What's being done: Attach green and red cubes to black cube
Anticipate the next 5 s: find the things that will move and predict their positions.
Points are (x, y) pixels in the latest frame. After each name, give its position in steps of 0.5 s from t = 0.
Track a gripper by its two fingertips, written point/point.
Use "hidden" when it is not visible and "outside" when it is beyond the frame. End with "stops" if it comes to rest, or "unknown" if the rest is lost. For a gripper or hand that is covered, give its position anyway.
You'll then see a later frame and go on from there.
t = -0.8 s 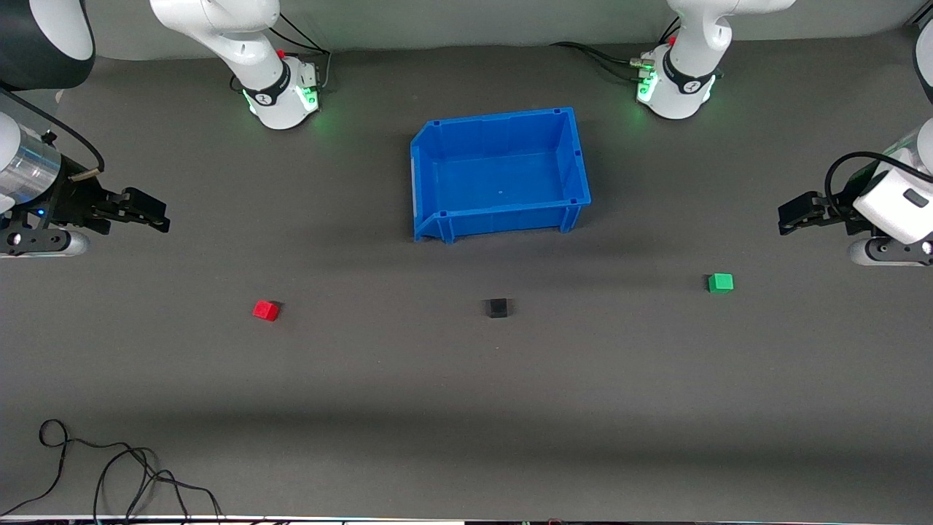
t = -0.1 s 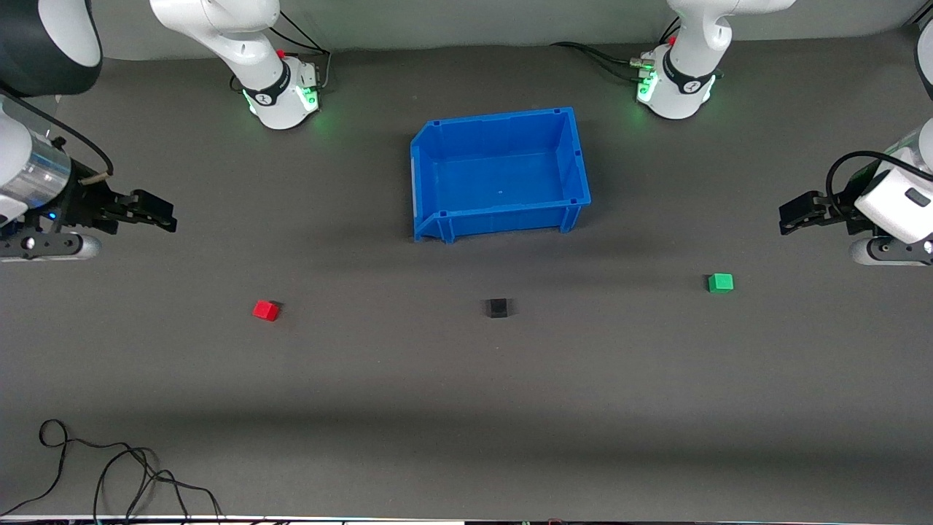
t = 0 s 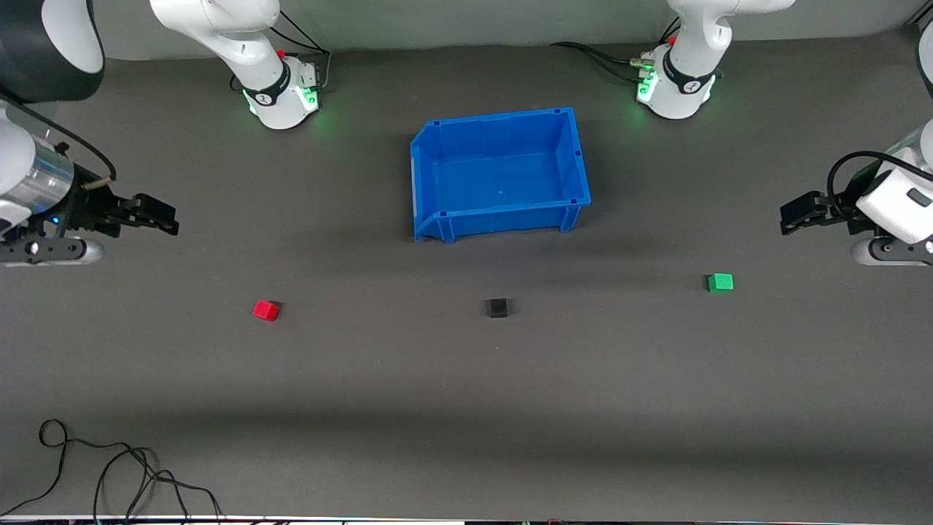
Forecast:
red cube: (265, 311) (265, 311) (265, 311) (265, 311) (265, 311) (265, 311) (265, 311) (265, 310) (271, 306) (325, 304) (411, 303)
green cube: (720, 283) (720, 283) (720, 283) (720, 283) (720, 283) (720, 283) (720, 283) (720, 283) (720, 284) (721, 292) (706, 313)
robot's left gripper: (786, 229)/(847, 229) (799, 242)/(847, 212) (809, 261)/(821, 210) (815, 275)/(809, 224) (779, 284)/(767, 240) (750, 291)/(739, 253) (730, 293)/(723, 257) (731, 294)/(724, 259) (731, 297)/(724, 265) (729, 299)/(725, 285) (723, 323)/(718, 308)
robot's right gripper: (122, 233)/(176, 231) (117, 261)/(171, 260) (143, 273)/(189, 285) (209, 269)/(242, 299) (220, 292)/(256, 304) (232, 293)/(267, 303) (242, 311)/(276, 321) (251, 316)/(277, 323) (255, 314)/(269, 318) (317, 306)/(330, 317) (412, 301)/(419, 316)

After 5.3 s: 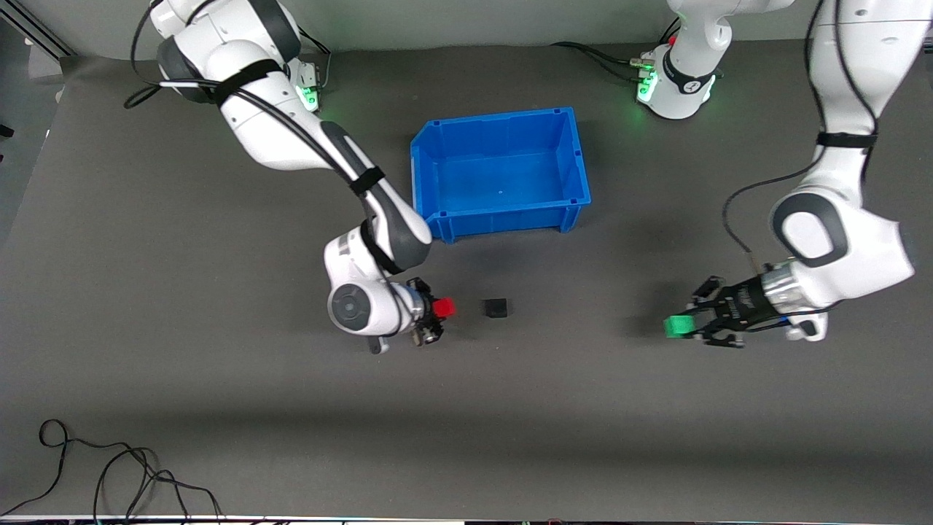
red cube: (443, 308) (475, 307) (474, 315) (477, 316) (483, 314) stops
green cube: (678, 325) (598, 324) (548, 311) (524, 312) (516, 311) stops
robot's left gripper: (684, 336)/(680, 320) (599, 335)/(597, 319) (551, 319)/(550, 305) (528, 321)/(526, 307) (517, 320)/(515, 306) (523, 333)/(518, 299) (592, 351)/(592, 312) (696, 322)/(715, 285) (743, 278)/(785, 256) (756, 254)/(813, 253) (772, 232)/(831, 232)
robot's right gripper: (438, 303)/(442, 318) (466, 302)/(469, 318) (468, 312)/(470, 327) (471, 312)/(473, 328) (474, 304)/(478, 328) (455, 306)/(468, 343) (363, 323)/(388, 358) (280, 313)/(322, 335) (212, 307)/(265, 314) (166, 290)/(222, 290) (134, 258)/(192, 253)

